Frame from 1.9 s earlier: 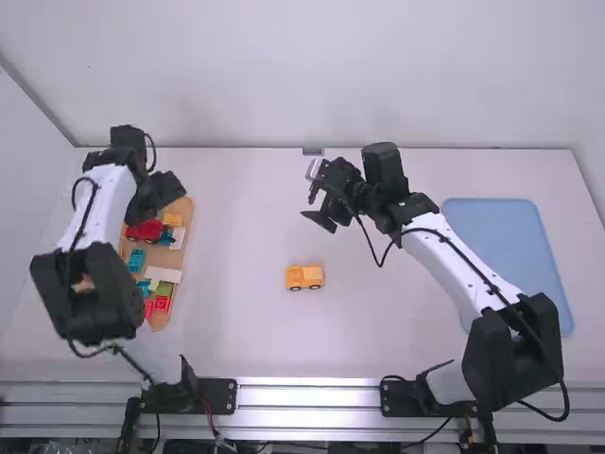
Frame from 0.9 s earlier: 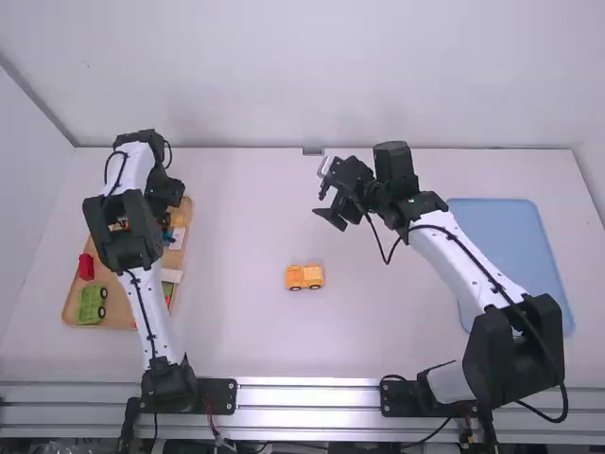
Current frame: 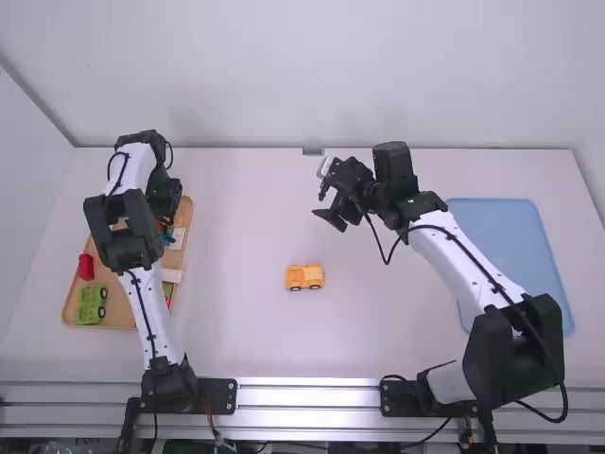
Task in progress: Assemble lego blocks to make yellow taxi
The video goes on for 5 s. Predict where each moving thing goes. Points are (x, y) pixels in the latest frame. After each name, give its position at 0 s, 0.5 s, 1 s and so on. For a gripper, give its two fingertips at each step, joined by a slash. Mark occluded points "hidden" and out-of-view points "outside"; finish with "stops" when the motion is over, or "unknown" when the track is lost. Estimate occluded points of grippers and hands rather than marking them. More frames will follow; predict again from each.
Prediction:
small yellow brick: (173, 219) (173, 219) hidden hidden hidden (179, 215) (223, 211) (277, 206) (303, 222) (308, 224) (323, 216)
robot's left gripper: (170, 224)/(175, 209) (172, 228)/(178, 212) (174, 226)/(178, 212) (177, 225)/(179, 216) (180, 225)/(183, 215) (178, 218)/(183, 210) (186, 180)/(195, 173) (279, 197)/(287, 202) (311, 225)/(314, 236) (312, 223)/(315, 234) (308, 209)/(318, 245)
robot's right gripper: (314, 210)/(330, 172) (314, 210)/(330, 172) (314, 210)/(330, 172) (314, 210)/(330, 172) (314, 210)/(330, 172) (315, 209)/(332, 171) (310, 199)/(329, 164) (310, 211)/(317, 175) (311, 225)/(307, 201) (304, 229)/(300, 216) (305, 223)/(303, 211)

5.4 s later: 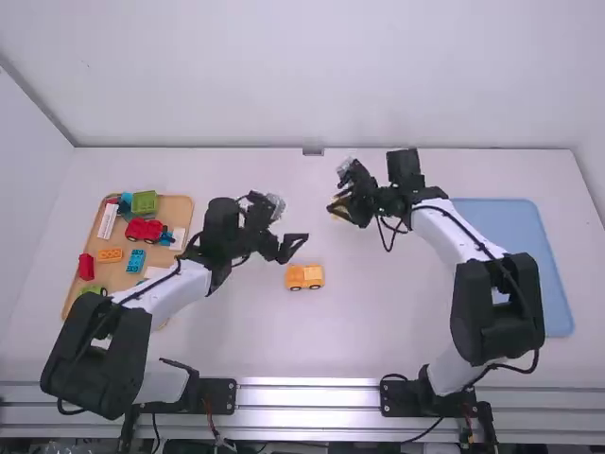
small yellow brick: (337, 208) hidden hidden hidden hidden hidden (266, 278) stops
robot's left gripper: (282, 215)/(307, 236) (219, 198)/(260, 207) (134, 264)/(179, 249) (139, 259)/(183, 243) (159, 246)/(204, 236) (160, 245)/(205, 236) (168, 246)/(213, 241) (182, 241)/(225, 240) (176, 243)/(219, 238) (233, 235)/(261, 264) (276, 250)/(284, 279)
robot's right gripper: (328, 207)/(333, 200) (311, 233)/(315, 223) (267, 244)/(268, 233) (252, 276)/(251, 266) (258, 282)/(258, 272) (260, 297)/(260, 265) (262, 248)/(266, 213) (283, 193)/(301, 162) (296, 188)/(320, 158) (326, 226)/(347, 196) (332, 231)/(349, 198)

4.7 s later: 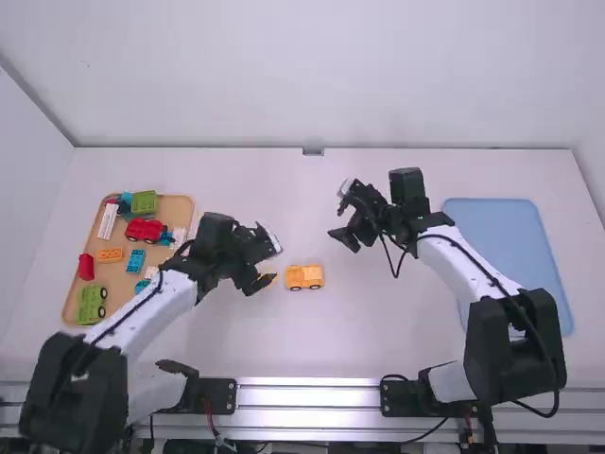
small yellow brick: (266, 278) (266, 278) (266, 278) (267, 279) (265, 273) (268, 269) (279, 270) (289, 271) (291, 270) (294, 270) (297, 270)
robot's left gripper: (257, 240)/(274, 275) (262, 251)/(273, 281) (260, 264)/(270, 291) (265, 270)/(271, 288) (268, 270)/(272, 280) (267, 262)/(271, 273) (286, 266)/(287, 278) (294, 267)/(295, 278) (294, 267)/(294, 277) (300, 268)/(300, 279) (299, 266)/(299, 277)
robot's right gripper: (329, 232)/(347, 200) (332, 231)/(348, 197) (325, 232)/(340, 197) (323, 233)/(338, 198) (327, 236)/(343, 202) (321, 265)/(328, 226) (315, 291)/(316, 255) (305, 291)/(305, 256) (304, 283)/(304, 265) stops

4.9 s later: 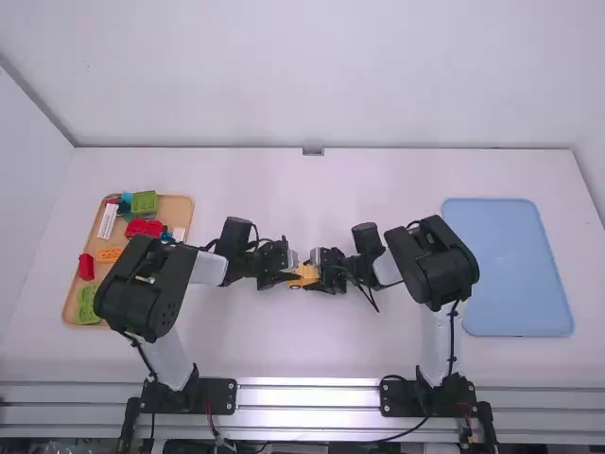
small yellow brick: (297, 270) (297, 271) (297, 272) (294, 272) (293, 273) (295, 273) (295, 273) (295, 272) (303, 264) (311, 259) (312, 259)
yellow wheeled car base: (304, 277) (304, 277) (304, 277) (304, 277) (304, 277) (304, 277) (304, 277) (305, 276) (312, 270) (320, 264) (321, 264)
robot's left gripper: (299, 265)/(299, 276) (299, 267)/(300, 278) (299, 267)/(300, 280) (299, 252)/(301, 275) (296, 269)/(296, 269) (301, 270)/(301, 270) (300, 271)/(300, 271) (295, 256)/(295, 256) (255, 219)/(272, 251) stops
robot's right gripper: (304, 285)/(304, 266) (304, 285)/(304, 266) (304, 285)/(304, 266) (304, 285)/(304, 266) (304, 285)/(304, 266) (304, 286)/(304, 266) (304, 286)/(304, 266) (304, 285)/(304, 265) (312, 277)/(314, 258) (318, 274)/(320, 254) (323, 282)/(324, 249)

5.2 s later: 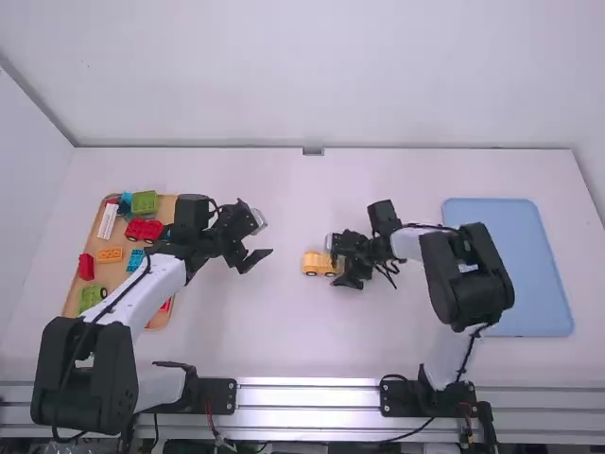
robot's left gripper: (252, 218)/(270, 250) (229, 209)/(260, 229) (168, 216)/(207, 208) (116, 247)/(150, 217) (71, 273)/(95, 235) (71, 248)/(99, 215) (87, 256)/(114, 227) (106, 264)/(111, 231) (112, 269)/(115, 241) (112, 269)/(116, 249) (115, 273)/(120, 254)
robot's right gripper: (333, 282)/(334, 249) (344, 247)/(349, 210) (315, 213)/(323, 174) (266, 214)/(270, 170) (265, 215)/(269, 171) (269, 210)/(275, 167) (272, 210)/(279, 168) (275, 209)/(283, 168) stops

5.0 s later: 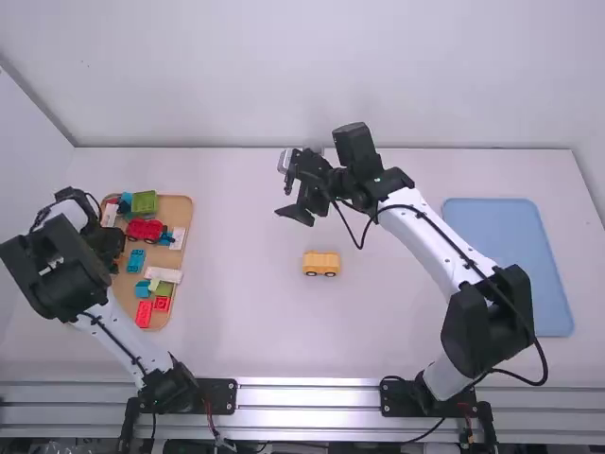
long orange-yellow brick: (110, 255) hidden hidden hidden hidden hidden (153, 209) (275, 225) (291, 223) (304, 212) (303, 218)
robot's left gripper: (115, 273)/(120, 254) (113, 267)/(119, 254) (110, 273)/(120, 256) (107, 270)/(113, 261) (107, 270)/(114, 260) (112, 260)/(118, 250) (167, 211)/(176, 210) (285, 225)/(290, 236) (299, 221)/(303, 232) (294, 209)/(306, 244) (232, 219)/(267, 227)
robot's right gripper: (277, 210)/(286, 170) (277, 211)/(286, 170) (278, 210)/(287, 170) (280, 214)/(288, 173) (282, 213)/(290, 172) (289, 207)/(299, 167) (292, 205)/(304, 168) (296, 238)/(288, 200) (297, 227)/(293, 213) (294, 214)/(294, 205) (302, 217)/(307, 209)

